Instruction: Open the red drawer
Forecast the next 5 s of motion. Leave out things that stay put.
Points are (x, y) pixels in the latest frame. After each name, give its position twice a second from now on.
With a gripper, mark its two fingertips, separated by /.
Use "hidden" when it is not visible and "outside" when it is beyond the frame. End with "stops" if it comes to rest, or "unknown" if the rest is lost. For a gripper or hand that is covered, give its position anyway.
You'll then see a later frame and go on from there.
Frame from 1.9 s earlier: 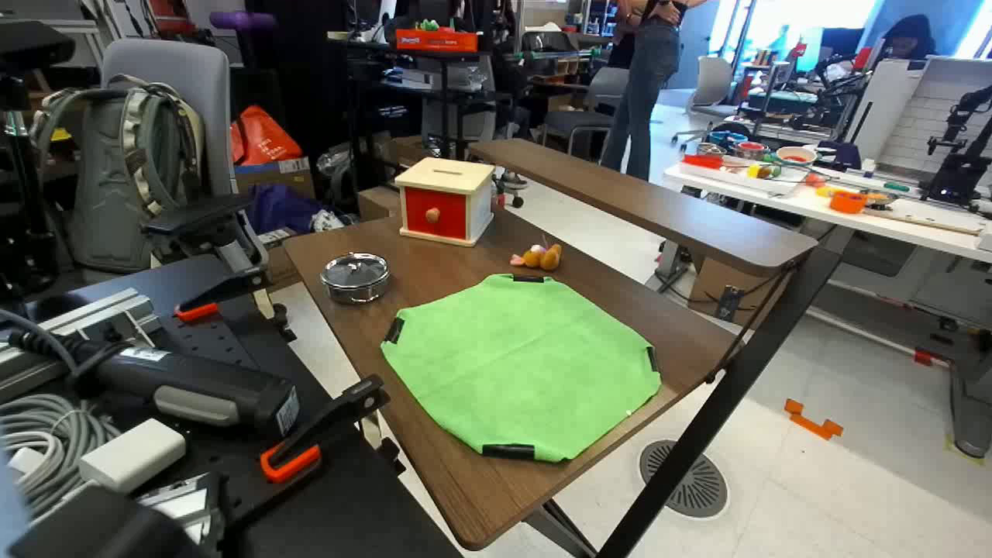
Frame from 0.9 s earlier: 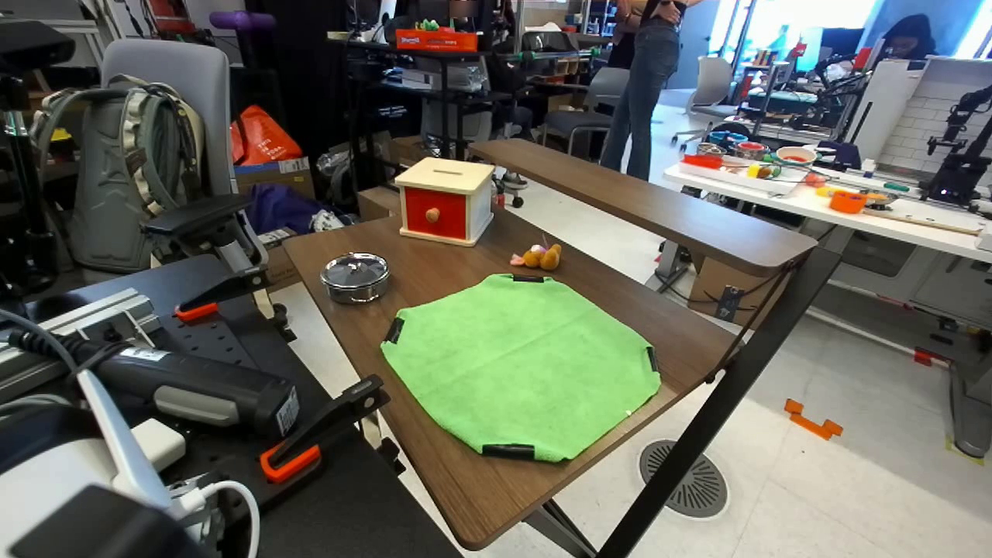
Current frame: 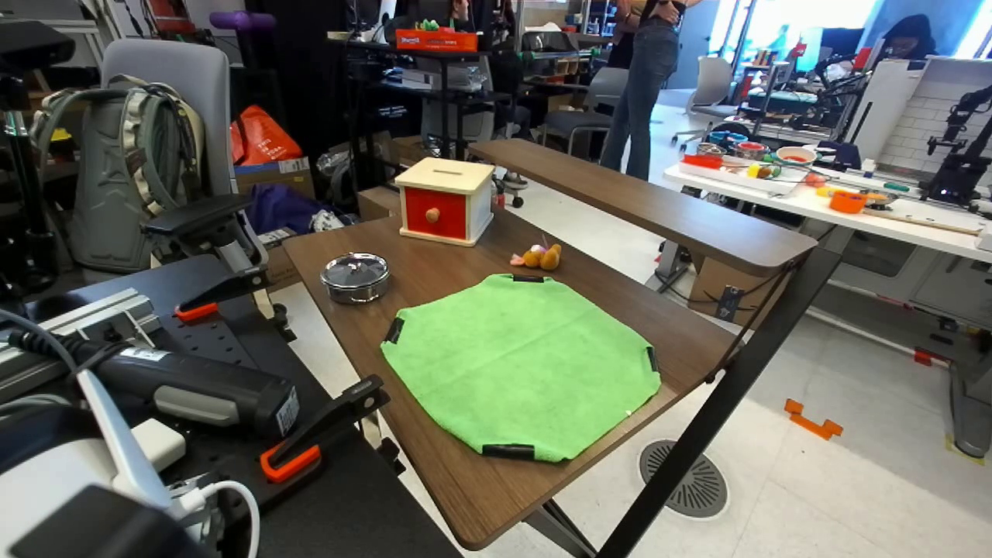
gripper: outside outside (278, 53)/(256, 50) (386, 128)/(350, 112) (411, 177)/(371, 159) (409, 184)/(368, 167) (409, 184)/(369, 167) (409, 184)/(369, 167) (409, 184)/(369, 167) (409, 184)/(369, 167) (422, 180)/(376, 166)

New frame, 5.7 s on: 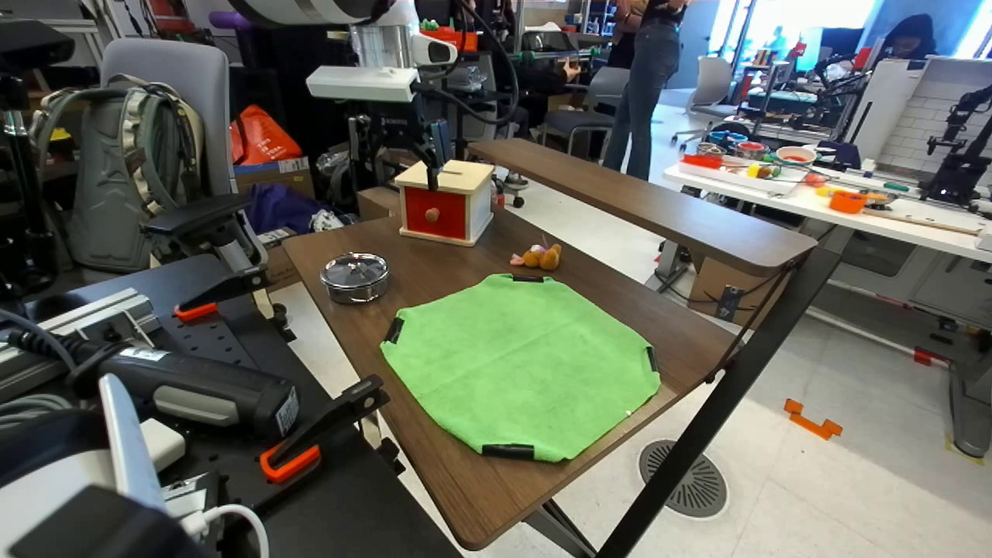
gripper: (434, 189)/(385, 184) (445, 202)/(397, 199) (452, 207)/(405, 204) (456, 213)/(411, 210) (452, 219)/(417, 217) (440, 221)/(427, 220) stops

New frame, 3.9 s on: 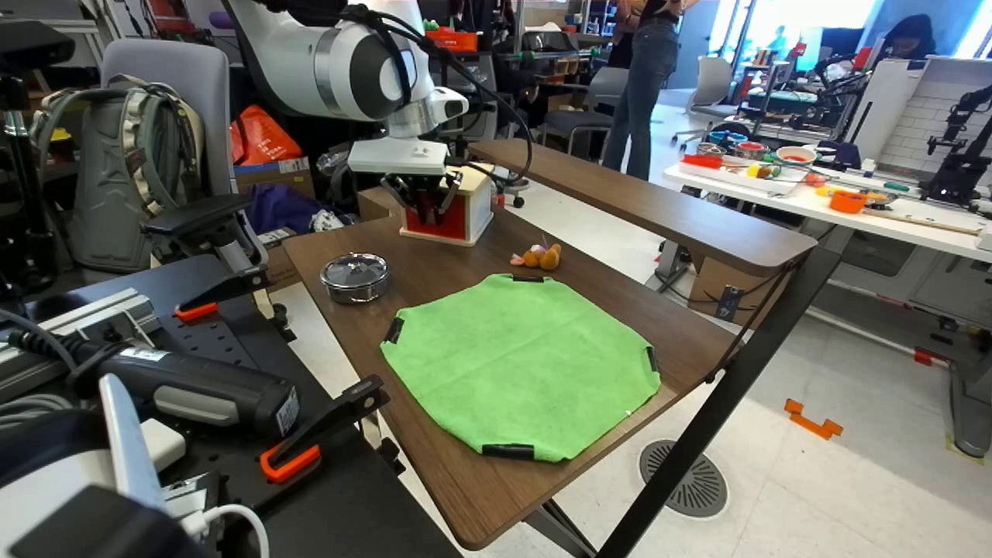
gripper: (440, 221)/(427, 221) (439, 221)/(426, 220) (437, 221)/(424, 220) (432, 226)/(418, 225) (429, 228)/(415, 227) (426, 234)/(412, 233) (424, 231)/(410, 230) (423, 232)/(409, 232) (422, 234)/(408, 233) stops

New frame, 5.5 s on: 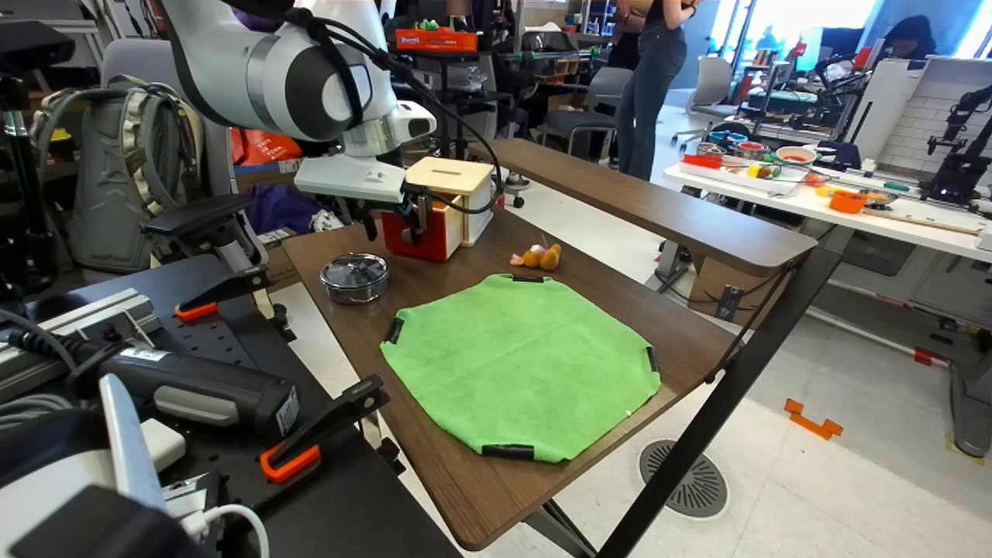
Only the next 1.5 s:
gripper: (416, 241)/(376, 237) (413, 242)/(365, 236) (413, 241)/(364, 234) (410, 222)/(360, 212)

